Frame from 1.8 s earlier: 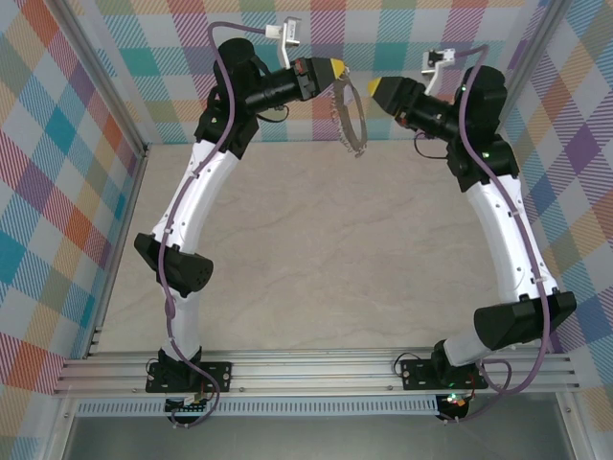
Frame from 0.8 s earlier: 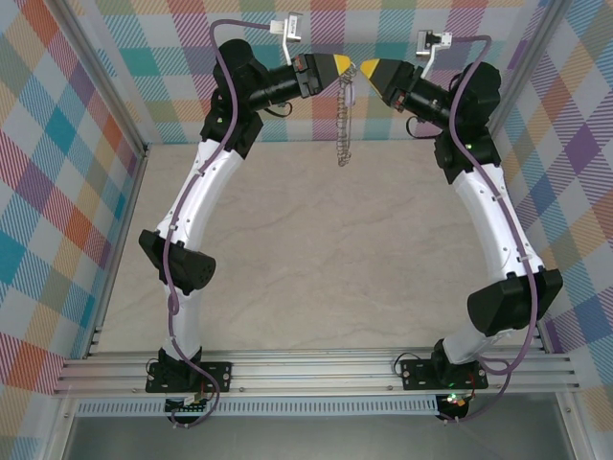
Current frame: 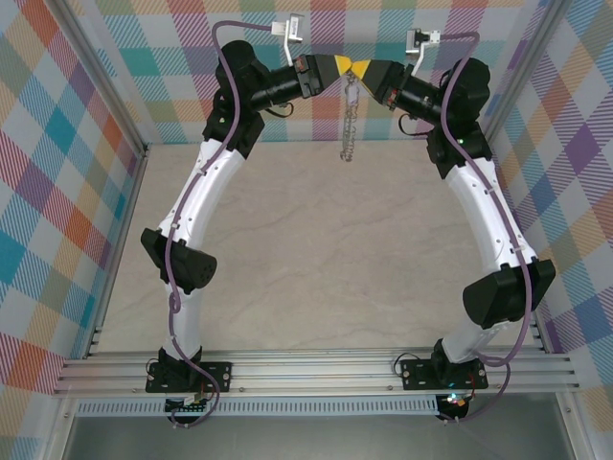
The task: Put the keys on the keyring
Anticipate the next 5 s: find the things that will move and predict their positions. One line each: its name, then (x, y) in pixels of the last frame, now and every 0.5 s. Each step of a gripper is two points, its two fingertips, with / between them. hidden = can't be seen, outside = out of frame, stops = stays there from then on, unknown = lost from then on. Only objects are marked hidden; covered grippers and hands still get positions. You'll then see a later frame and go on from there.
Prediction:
metal plate with keyrings: (350, 117) (343, 113) (351, 137) (345, 139) (341, 144) (336, 146) (338, 146) (342, 145) (346, 144) (351, 131) (349, 117)
key with lilac tag: (352, 90) (351, 93) (350, 116) (342, 123) (342, 127) (340, 126) (342, 126) (343, 126) (345, 123) (351, 108) (350, 96)
robot's left gripper: (350, 62)/(350, 62) (335, 66)/(341, 66) (328, 79)/(330, 80) (338, 89)/(339, 90) (340, 96)/(341, 97) (340, 98)/(342, 99) (340, 98)/(343, 99) (344, 102)/(346, 102) (346, 101)/(346, 101) (350, 85)/(350, 85) (350, 70)/(350, 70)
robot's right gripper: (353, 68)/(353, 68) (356, 66)/(356, 66) (354, 95)/(354, 95) (347, 103)/(347, 103) (346, 104)/(346, 104) (346, 104)/(346, 104) (347, 103)/(347, 103) (347, 103)/(347, 103) (347, 100)/(348, 101) (377, 101)/(381, 105) (360, 103)/(365, 108)

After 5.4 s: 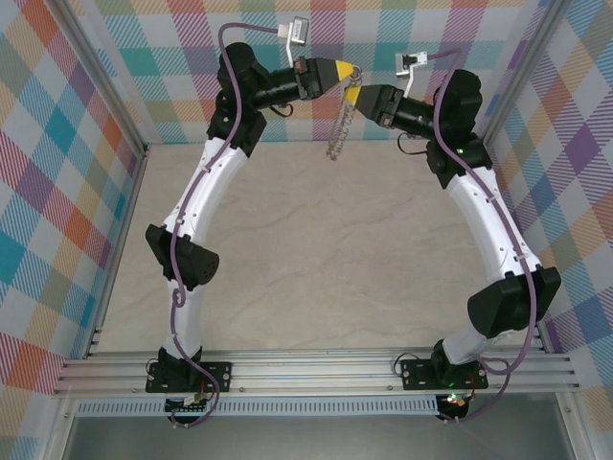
metal plate with keyrings: (344, 115) (343, 110) (341, 105) (347, 108) (353, 116) (350, 119) (352, 120) (354, 119) (348, 121) (353, 127) (353, 140)
key with lilac tag: (350, 93) (345, 92) (340, 91) (348, 91) (362, 93) (361, 95) (358, 95) (358, 96) (355, 96) (361, 104) (359, 118)
robot's left gripper: (352, 68)/(352, 68) (352, 65)/(352, 65) (351, 59)/(351, 59) (355, 68)/(355, 68) (356, 72)/(356, 72) (356, 72)/(356, 72) (356, 72)/(356, 71) (356, 71)/(356, 71) (355, 70)/(356, 69) (343, 80)/(348, 77) (339, 89)/(342, 90)
robot's right gripper: (347, 94)/(351, 96) (346, 98)/(346, 98) (337, 91)/(337, 91) (338, 102)/(342, 105) (368, 99)/(374, 104) (366, 82)/(369, 89) (365, 73)/(367, 78) (363, 70)/(364, 74) (361, 71)/(361, 71) (367, 80)/(367, 80) (364, 99)/(364, 99)

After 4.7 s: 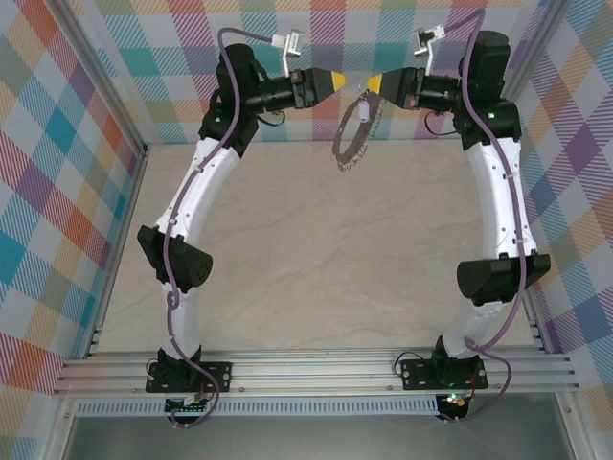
metal plate with keyrings: (357, 130) (351, 147) (354, 149) (357, 149) (361, 149) (359, 140) (355, 128) (354, 120) (354, 116) (355, 117) (356, 130)
key with lilac tag: (364, 108) (356, 125) (354, 130) (357, 130) (359, 130) (359, 120) (360, 107) (360, 98) (359, 97) (359, 97) (363, 102)
robot's left gripper: (338, 80)/(343, 79) (340, 95)/(342, 96) (352, 105)/(353, 106) (356, 109)/(357, 110) (357, 109)/(357, 109) (358, 88)/(358, 88) (358, 73)/(358, 73) (359, 73)/(359, 73) (359, 72)/(359, 72) (360, 73)/(360, 73) (360, 81)/(360, 81)
robot's right gripper: (368, 84)/(368, 84) (363, 104)/(363, 104) (359, 108)/(359, 108) (358, 109)/(358, 110) (359, 109)/(360, 110) (379, 116)/(386, 117) (365, 121)/(373, 121) (358, 108)/(366, 107) (351, 108)/(354, 108) (353, 109)/(353, 109) (360, 116)/(360, 116)

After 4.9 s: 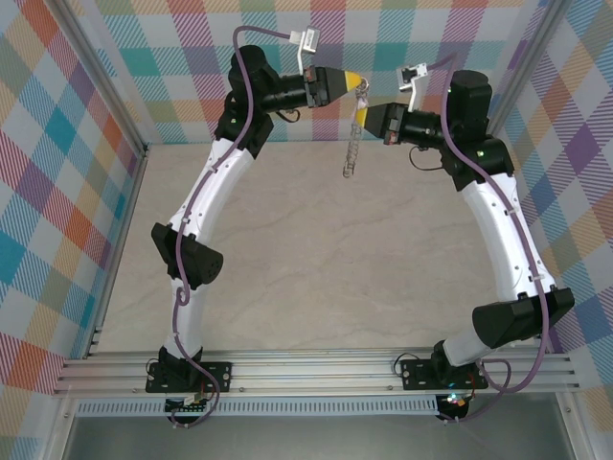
metal plate with keyrings: (355, 129) (358, 133) (356, 137) (357, 139) (360, 138) (362, 137) (361, 139) (363, 141) (362, 141) (362, 141) (365, 149)
key with lilac tag: (361, 103) (369, 102) (368, 103) (368, 103) (369, 102) (371, 102) (374, 104) (374, 105) (374, 107) (373, 109) (371, 118)
robot's left gripper: (360, 79)/(360, 79) (360, 84)/(360, 84) (360, 88)/(360, 88) (359, 91)/(359, 91) (359, 92)/(359, 92) (359, 92)/(359, 92) (359, 95)/(359, 95) (360, 96)/(360, 96) (360, 96)/(360, 96) (358, 94)/(359, 94) (350, 96)/(356, 94)
robot's right gripper: (358, 115)/(358, 115) (367, 111)/(367, 111) (366, 107)/(366, 107) (363, 119)/(364, 119) (365, 122)/(365, 122) (369, 108)/(370, 108) (375, 112)/(376, 112) (376, 114)/(376, 114) (374, 115)/(374, 115) (372, 116)/(373, 116) (373, 124)/(373, 124)

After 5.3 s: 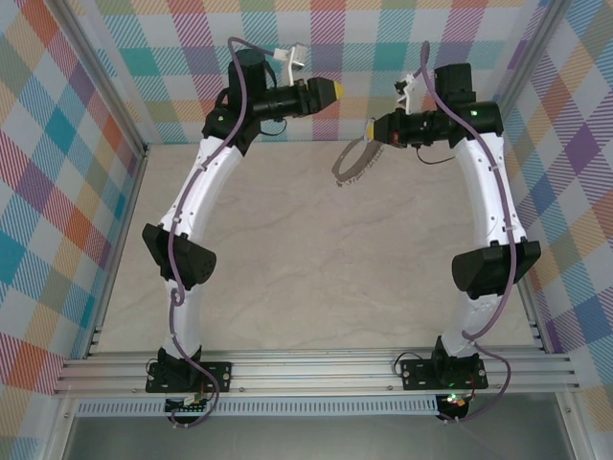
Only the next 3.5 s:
metal plate with keyrings: (360, 156) (347, 161) (326, 203) (320, 225) stops
key with lilac tag: (369, 128) (351, 145) (334, 223) (329, 255) (319, 262) stops
robot's left gripper: (331, 93)/(340, 90) (311, 88)/(321, 83) (311, 103)/(321, 97) (301, 107)/(311, 101) (291, 139)/(308, 134) (219, 194)/(255, 193) (186, 238)/(220, 233) (197, 233)/(229, 231)
robot's right gripper: (370, 134)/(370, 134) (349, 148)/(349, 148) (330, 220)/(330, 220) (321, 251)/(325, 253) (335, 222)/(355, 229) (400, 203)/(431, 212) (418, 229)/(452, 234) (406, 223)/(437, 224)

